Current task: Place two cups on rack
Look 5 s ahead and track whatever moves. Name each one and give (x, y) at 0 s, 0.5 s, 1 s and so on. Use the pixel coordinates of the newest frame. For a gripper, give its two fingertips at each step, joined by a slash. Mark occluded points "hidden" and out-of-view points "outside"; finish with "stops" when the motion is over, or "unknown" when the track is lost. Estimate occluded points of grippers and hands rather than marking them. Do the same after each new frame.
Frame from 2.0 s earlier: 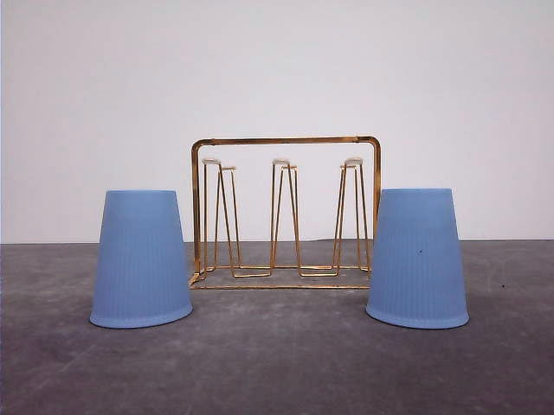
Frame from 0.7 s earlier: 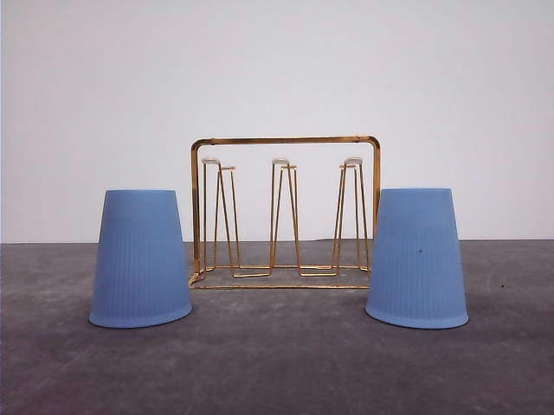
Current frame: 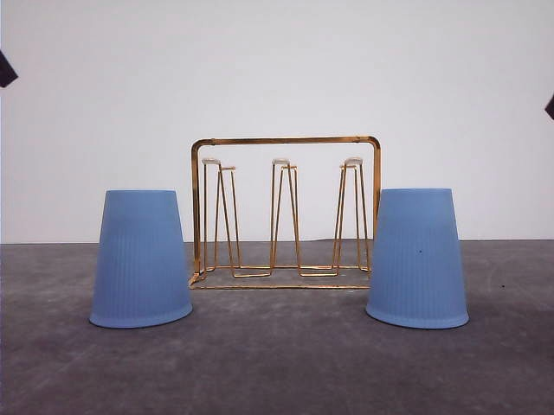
blue ribbed cup: (141, 259) (141, 259) (143, 257) (151, 251) (154, 156) (172, 80) (199, 159) (212, 206) (209, 206) stops
robot's left gripper: outside/(12, 71) (86, 96)/(115, 74) (149, 202)/(181, 195) (165, 225)/(180, 223) (160, 137)/(177, 130) (171, 61)/(189, 54) (201, 148)/(218, 145) (206, 194)/(242, 188) (144, 125)/(178, 106) (34, 217)/(80, 194) (36, 213)/(81, 190)
robot's right gripper: (544, 104)/outside (544, 104)/outside (544, 104)/outside (544, 104)/outside (544, 104)/outside (542, 101)/outside (542, 101)/outside (542, 100)/outside (529, 109)/outside (434, 145)/(473, 162) (379, 225)/(418, 235)

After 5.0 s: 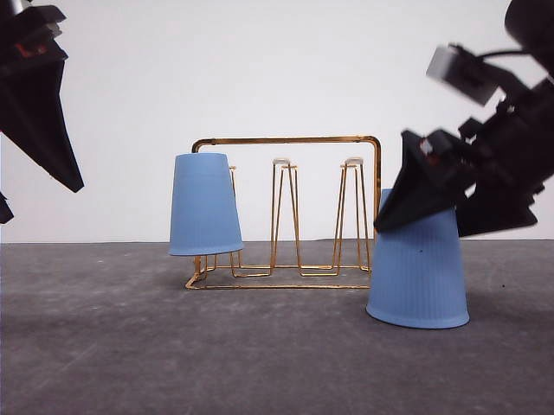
blue ribbed cup: (417, 259) (397, 212) (376, 166) (359, 144) (356, 204) stops
robot's left gripper: (36, 213)/(81, 190) (44, 207)/(88, 184) (53, 199)/(96, 177) (53, 199)/(96, 177) (53, 199)/(96, 177) (41, 192)/(85, 170) outside/(20, 128) outside outside outside outside
robot's right gripper: (379, 225)/(418, 235) (402, 190)/(430, 200) (369, 51)/(396, 63) (330, 131)/(356, 138) (320, 182)/(362, 192) (380, 116)/(426, 137) (458, 164)/(508, 186) (495, 181)/(498, 183) (493, 177)/(496, 179) stops

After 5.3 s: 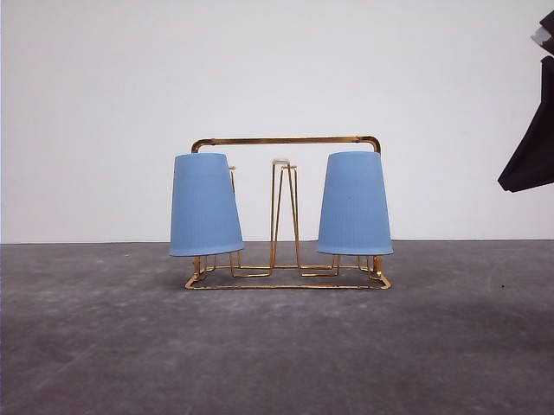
robot's right gripper: (494, 178)/(496, 179) outside outside stops

